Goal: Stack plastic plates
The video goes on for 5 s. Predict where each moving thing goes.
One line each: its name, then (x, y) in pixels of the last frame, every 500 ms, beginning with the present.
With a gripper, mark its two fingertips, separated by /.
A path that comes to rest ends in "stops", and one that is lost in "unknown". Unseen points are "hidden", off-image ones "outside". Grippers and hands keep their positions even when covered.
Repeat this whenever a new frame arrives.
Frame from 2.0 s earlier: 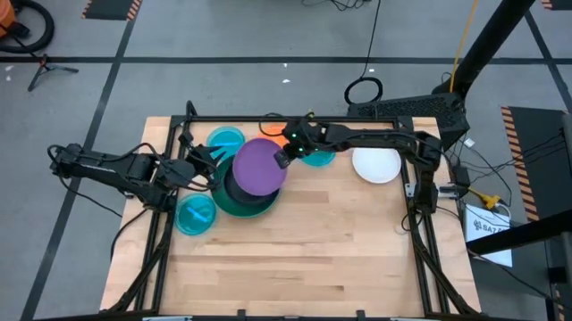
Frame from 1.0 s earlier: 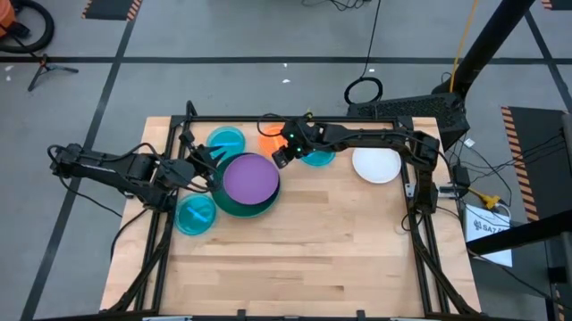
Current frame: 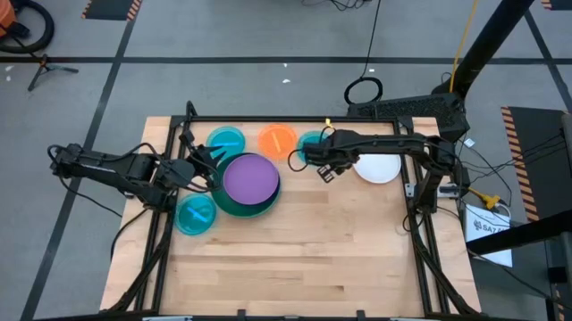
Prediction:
white plate: (376, 162) (376, 162) (376, 162) (376, 162) (375, 154) (337, 150) (299, 150) (280, 153) (264, 158) (256, 173) (253, 181)
robot's right gripper: (344, 163)/(349, 160) (354, 168)/(358, 165) (353, 170)/(358, 167) (354, 170)/(356, 169) (359, 168)/(359, 167) (326, 164)/(326, 164) (288, 177)/(288, 177) (280, 175)/(280, 175) (265, 183)/(265, 183) (267, 197)/(267, 197) (266, 199)/(265, 197)

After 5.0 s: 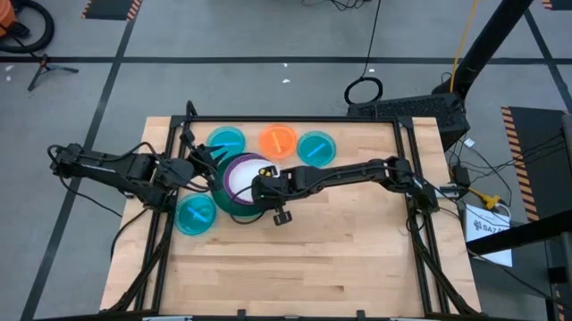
translucent teal plate: (316, 149) (316, 149) (316, 149) (316, 149) (316, 149) (316, 149) (316, 148) (317, 147) (315, 148) (295, 156) (261, 169)
robot's left gripper: (225, 146)/(228, 150) (225, 146)/(227, 151) (224, 147)/(227, 152) (220, 150)/(223, 155) (220, 158)/(223, 162) stops
robot's right gripper: (266, 199)/(265, 197) (264, 200)/(263, 195) (277, 193)/(277, 189) (288, 189)/(288, 186) (299, 176)/(299, 174) (306, 165)/(308, 159) (309, 165)/(311, 158) (310, 162)/(311, 160) (310, 161)/(310, 161) (292, 168)/(292, 168) (264, 187)/(264, 187)

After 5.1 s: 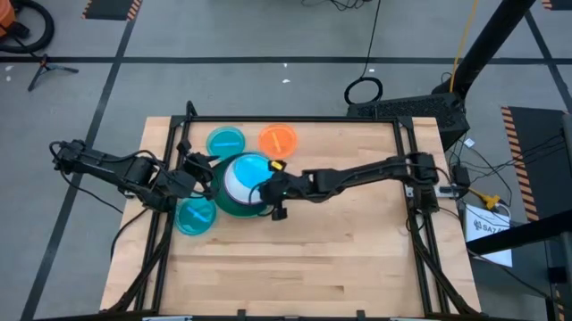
robot's left gripper: (221, 156)/(224, 161) (221, 156)/(224, 161) (221, 156)/(224, 161) (221, 156)/(224, 161) (221, 157)/(224, 161) (221, 156)/(223, 161) (216, 151)/(219, 155) (209, 142)/(212, 146) stops
robot's right gripper: (259, 189)/(259, 189) (256, 194)/(256, 194) (256, 195)/(256, 192) (255, 182)/(256, 179) (262, 165)/(264, 162) (279, 137)/(281, 135) (287, 127)/(290, 126) (290, 125)/(293, 123) (290, 125)/(292, 124) (293, 132)/(300, 129) (291, 141)/(297, 139)

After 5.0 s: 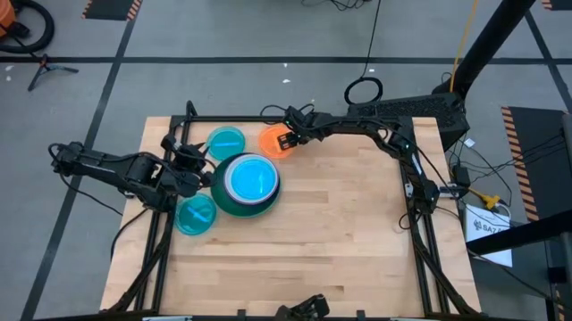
translucent orange plate: (277, 141) (276, 142) (275, 143) (274, 144) (273, 142) (272, 140) (270, 137) (262, 162) (257, 175) (257, 177) (254, 179)
robot's left gripper: (205, 143)/(209, 147) (205, 143)/(209, 147) (205, 143)/(209, 147) (205, 143)/(209, 147) (206, 144)/(209, 147) (208, 149)/(212, 153) (209, 151)/(213, 155) (209, 151)/(213, 155) (213, 160)/(217, 164) (223, 203)/(226, 207) (215, 225)/(218, 228)
robot's right gripper: (291, 141)/(297, 139) (290, 140)/(295, 138) (291, 139)/(293, 138) (292, 136)/(292, 136) (289, 128)/(289, 128) (284, 127)/(284, 127) (289, 120)/(289, 120) (274, 147)/(275, 146) (275, 166)/(280, 159) (263, 179)/(265, 170) (258, 178)/(259, 174)

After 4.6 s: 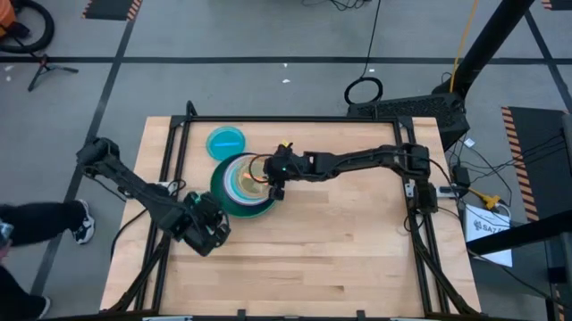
translucent teal plate: (195, 214) (195, 214) (195, 214) (195, 214) (196, 214) (199, 220) (209, 230) (226, 232) (243, 213) (248, 189) (250, 177)
robot's left gripper: (222, 209)/(225, 213) (213, 228)/(216, 231) (210, 235)/(213, 237) (207, 231)/(213, 236) (205, 228)/(213, 235) (210, 231)/(211, 231) (217, 248)/(217, 248) (228, 258)/(228, 258) (241, 236)/(241, 236) (249, 209)/(249, 209) (248, 196)/(248, 196)
robot's right gripper: (263, 177)/(264, 170) (257, 178)/(258, 175) (261, 176)/(262, 173) (265, 186)/(265, 183) (270, 187)/(270, 184) (274, 191)/(274, 188) (282, 191)/(281, 188) (297, 198)/(296, 195) (307, 200)/(306, 197) (314, 200)/(314, 197) (312, 198)/(311, 195)

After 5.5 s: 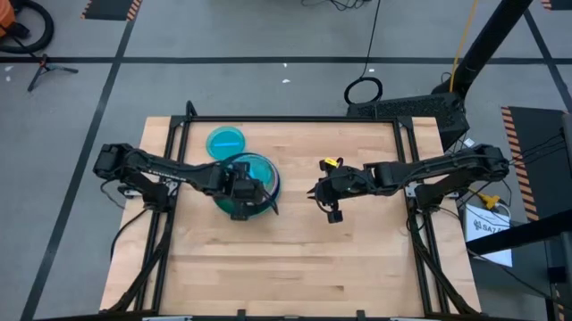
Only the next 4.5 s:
robot's left gripper: (251, 191)/(251, 191) (253, 191)/(253, 195) (248, 190)/(247, 195) (244, 179)/(243, 185) (226, 137)/(228, 142) (211, 130)/(214, 133) (215, 132)/(219, 135) (214, 126)/(221, 131) (213, 130)/(219, 135) (213, 132)/(219, 136)

